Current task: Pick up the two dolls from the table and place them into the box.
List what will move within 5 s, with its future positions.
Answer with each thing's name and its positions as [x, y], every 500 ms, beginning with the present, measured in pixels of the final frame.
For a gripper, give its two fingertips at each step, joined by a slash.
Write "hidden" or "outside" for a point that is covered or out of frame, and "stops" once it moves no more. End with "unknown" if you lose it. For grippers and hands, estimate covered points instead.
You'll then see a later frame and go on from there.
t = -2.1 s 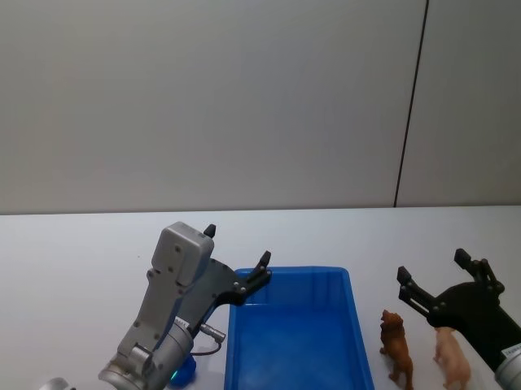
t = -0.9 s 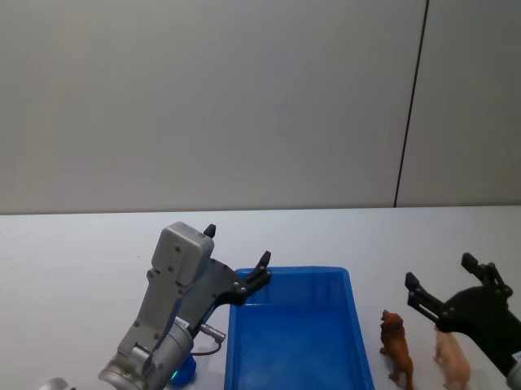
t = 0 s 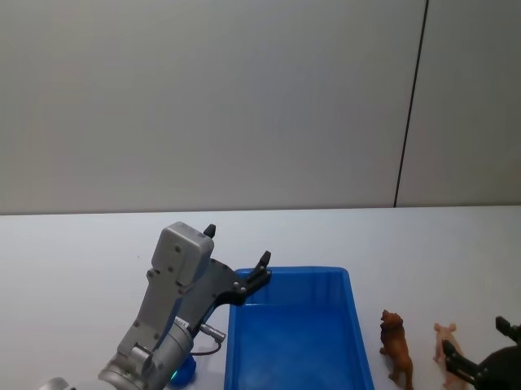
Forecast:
pink toy pig: [452, 358] [452, 355] [452, 353] [449, 338] [443, 314] [408, 281] [337, 309] [273, 383] stops
robot's right gripper: [446, 346]/[497, 324] [441, 360]/[489, 342] [435, 361]/[469, 352] [434, 360]/[451, 357] [431, 329]/[449, 325] [397, 290]/[414, 283] [325, 299]/[347, 284] [291, 313]/[330, 283] [335, 304]/[379, 276] [370, 330]/[415, 307] [385, 357]/[430, 338]

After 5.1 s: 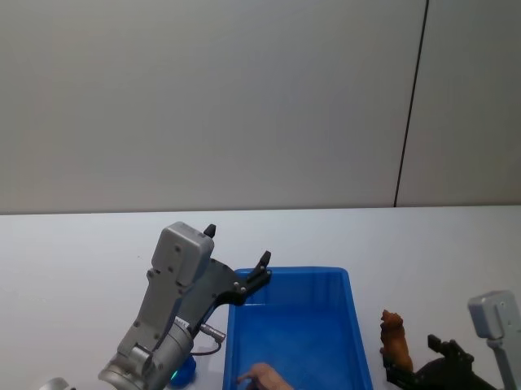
brown toy lion: [396, 347] [394, 346] [392, 316] [392, 280] [345, 266] [274, 340] stops
robot's left gripper: [211, 226]/[264, 252] [211, 226]/[264, 252] [211, 226]/[264, 252] [211, 226]/[264, 252] [211, 226]/[264, 252] [211, 226]/[264, 252] [211, 226]/[264, 252] [209, 227]/[261, 254] [175, 250]/[228, 275] [150, 298]/[201, 321] [151, 330]/[199, 353]
robot's right gripper: [385, 361]/[428, 342] [385, 363]/[409, 353] [395, 346]/[409, 340] [393, 301]/[407, 294] [346, 287]/[360, 279] [314, 310]/[345, 288] [341, 315]/[383, 286] [368, 318]/[411, 290] [376, 319]/[419, 291] stops

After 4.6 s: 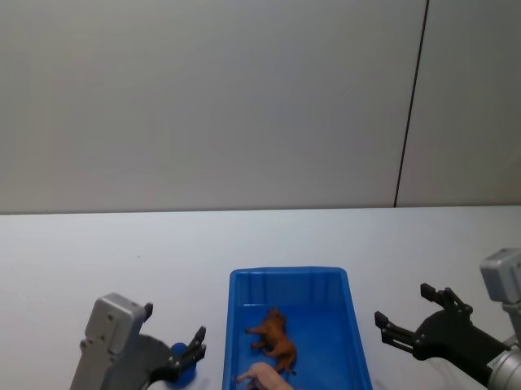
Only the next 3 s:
round blue toy figure: [179, 365] [179, 365] [179, 365] [182, 346] [194, 323] [233, 290] hidden
robot's left gripper: [148, 308]/[199, 330] [153, 333]/[201, 356] [166, 345]/[206, 367] [172, 351]/[195, 363] [186, 310]/[205, 321] [239, 270]/[265, 290] [272, 251]/[316, 288]

